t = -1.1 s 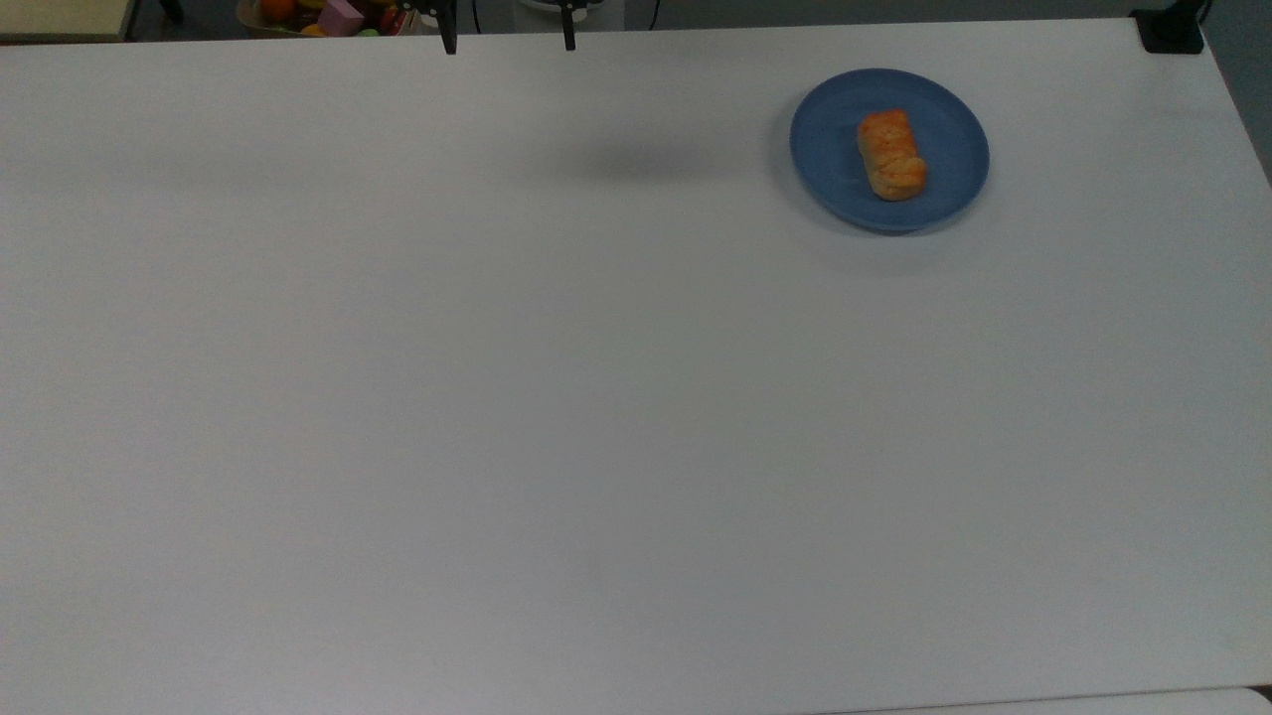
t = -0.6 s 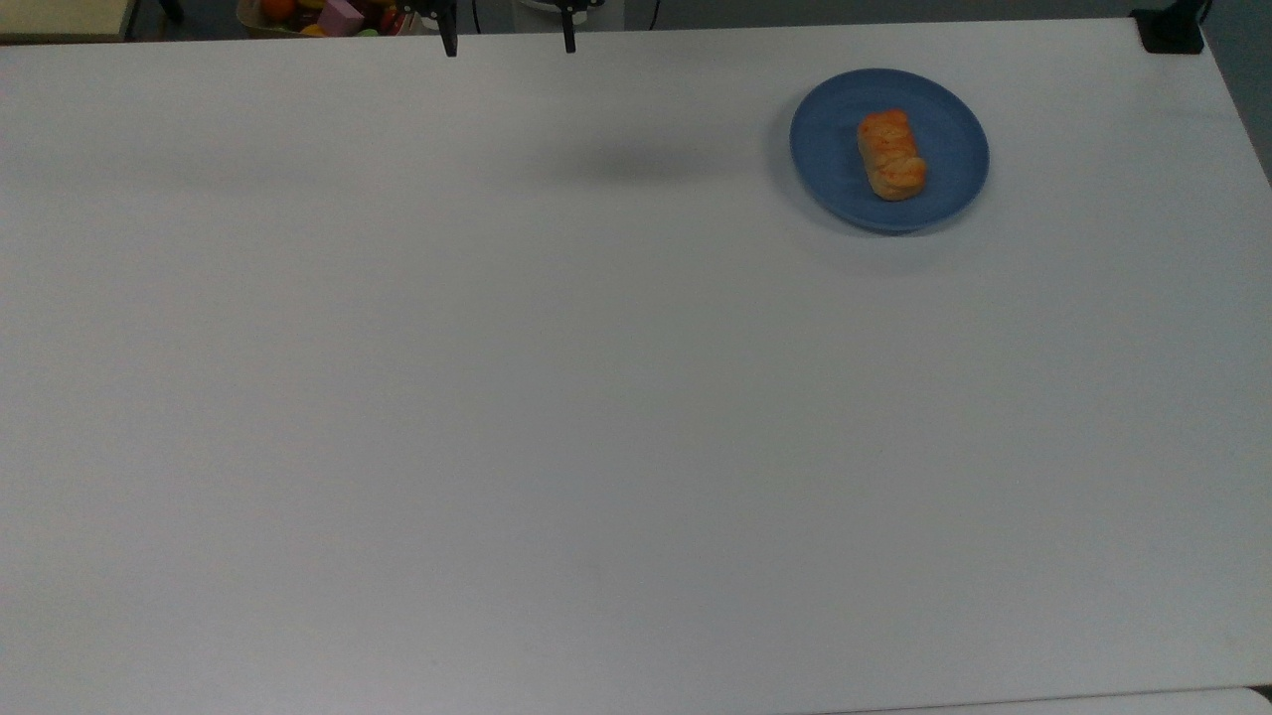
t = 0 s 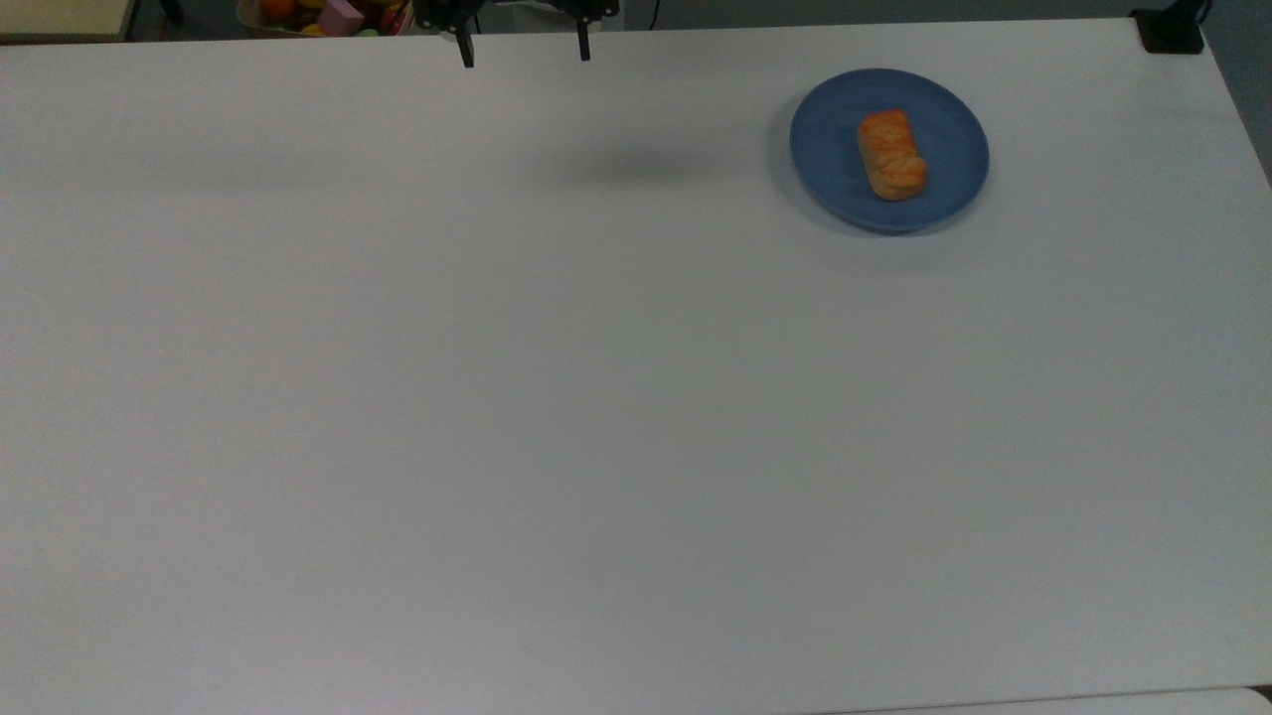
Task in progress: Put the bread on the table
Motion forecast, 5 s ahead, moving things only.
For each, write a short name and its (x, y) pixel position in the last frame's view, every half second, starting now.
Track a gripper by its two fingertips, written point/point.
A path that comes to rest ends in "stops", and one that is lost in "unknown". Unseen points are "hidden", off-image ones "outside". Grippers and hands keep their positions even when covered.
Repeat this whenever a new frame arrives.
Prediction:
golden bread roll: (892, 155) (892, 155) (892, 155) (892, 155) (892, 155) (891, 156) (889, 157) (883, 157) (873, 138) (834, 89) (732, 28)
black two-finger gripper: (469, 66)/(586, 60) (609, 53)/(718, 35) (780, 32)/(883, 8) (852, 84)/(944, 62) (874, 116)/(957, 98) (865, 146)/(939, 132) (855, 165)/(916, 155) (863, 167)/(904, 157) (857, 144)/(894, 136) (814, 92)/(855, 82) (711, 28)/(756, 18)

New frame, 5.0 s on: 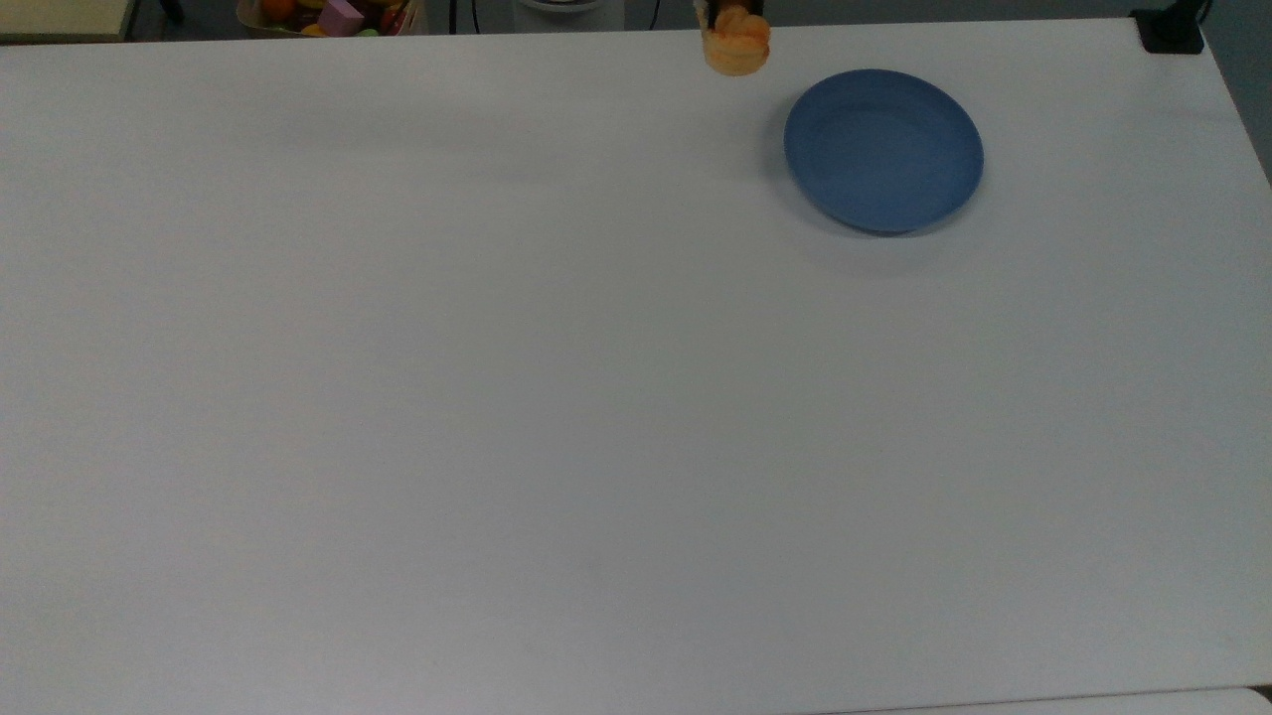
golden bread roll: (733, 28) (568, 20) (396, 54) (207, 105) (134, 166) (113, 188) stops
black two-finger gripper: (712, 28)/(757, 18) (541, 19)/(592, 10) (370, 58)/(418, 44) (179, 109)/(227, 95) (108, 172)/(154, 162) (89, 195)/(134, 187) (72, 199)/(141, 192) (48, 171)/(148, 169) outside outside outside

